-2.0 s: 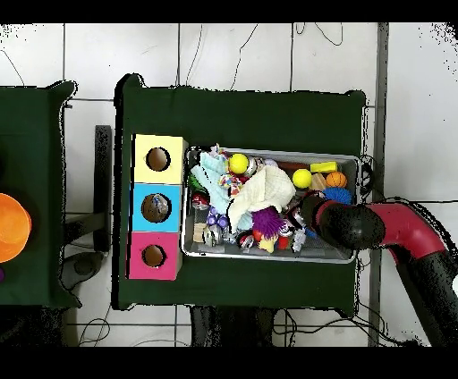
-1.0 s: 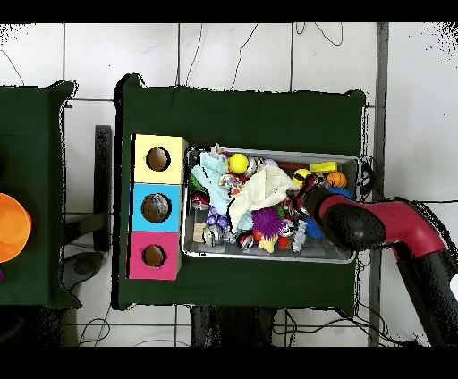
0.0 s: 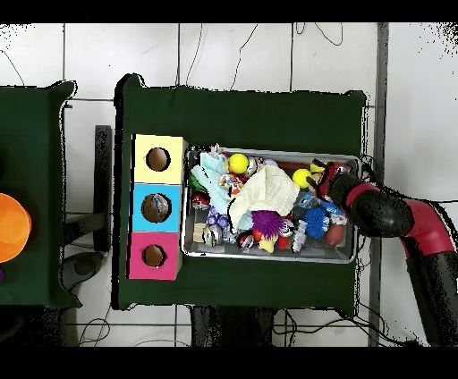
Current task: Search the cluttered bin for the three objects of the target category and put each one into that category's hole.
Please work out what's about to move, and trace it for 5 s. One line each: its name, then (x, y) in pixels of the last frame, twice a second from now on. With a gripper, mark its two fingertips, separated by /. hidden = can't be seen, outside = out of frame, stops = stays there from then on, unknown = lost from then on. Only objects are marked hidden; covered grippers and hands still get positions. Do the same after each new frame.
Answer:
gripper: (309, 174)/(314, 161) (298, 183)/(303, 171) (303, 188)/(308, 176) (311, 187)/(316, 175) (313, 190)/(317, 178) (320, 202)/(324, 190) (319, 213)/(323, 201) (307, 211)/(309, 198) (292, 200)/(294, 187) (295, 200)/(297, 187) (300, 198)/(303, 186)

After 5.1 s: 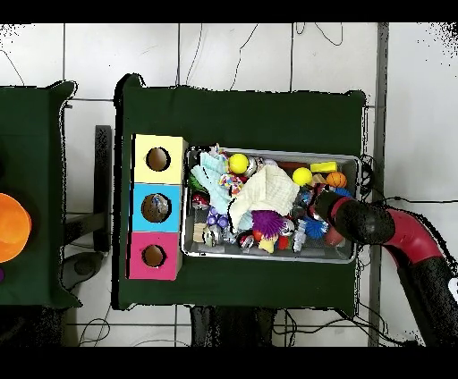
gripper: (301, 198)/(304, 186) (298, 199)/(302, 187) (301, 200)/(305, 188) (308, 199)/(312, 186) (312, 198)/(317, 186) (318, 196)/(322, 183) (312, 191)/(316, 178) (298, 186)/(301, 173) (285, 184)/(287, 172) (292, 192)/(295, 179) (310, 188)/(314, 175)

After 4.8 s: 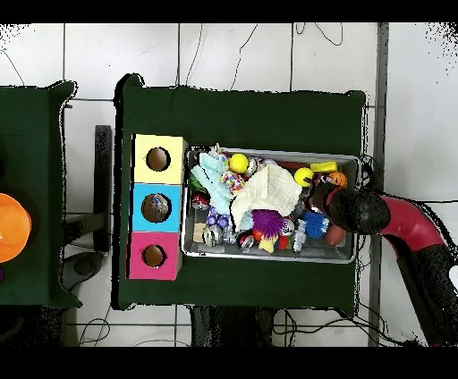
crushed clear plastic bottle with blue label: (306, 200) (306, 200) (306, 200) (306, 200) (306, 199) (305, 198) (305, 197) (305, 197) (307, 190) (313, 183) (307, 180)
gripper: (301, 192)/(304, 179) (314, 186)/(318, 173) (309, 190)/(313, 177) (311, 198)/(314, 185) (309, 202)/(313, 190) (301, 200)/(306, 188) (303, 195)/(305, 190) (303, 194)/(305, 189) (307, 191)/(309, 186) (316, 181)/(318, 175) (317, 175)/(319, 169)

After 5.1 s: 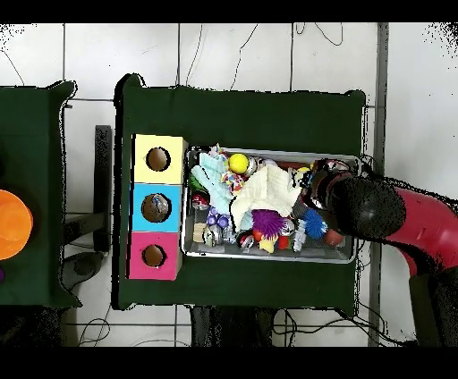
crushed clear plastic bottle with blue label: (306, 180) (283, 192) (262, 201) (245, 203) (232, 199) (230, 184) (232, 185) (222, 191) (200, 188) (188, 179) (180, 175)
gripper: (312, 178)/(314, 172) (287, 194)/(289, 188) (264, 200)/(267, 194) (250, 211)/(254, 207) (244, 208)/(249, 205) (242, 190)/(248, 187) (235, 186)/(240, 183) (220, 190)/(225, 188) (200, 183)/(204, 180) (186, 171)/(190, 168) (177, 171)/(181, 168)

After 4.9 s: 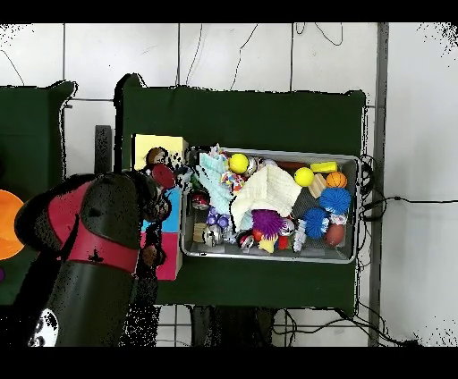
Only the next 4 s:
crushed clear plastic bottle with blue label: (182, 174) (175, 177) (172, 183) (169, 189) (167, 195) (164, 203) (161, 208) stops
gripper: (181, 171)/(185, 168) (175, 174)/(178, 170) (172, 180)/(175, 176) (172, 186)/(175, 182) (168, 192)/(170, 188) (166, 200)/(168, 196) (162, 206)/(164, 202) (161, 207)/(163, 203) (163, 213)/(164, 209)

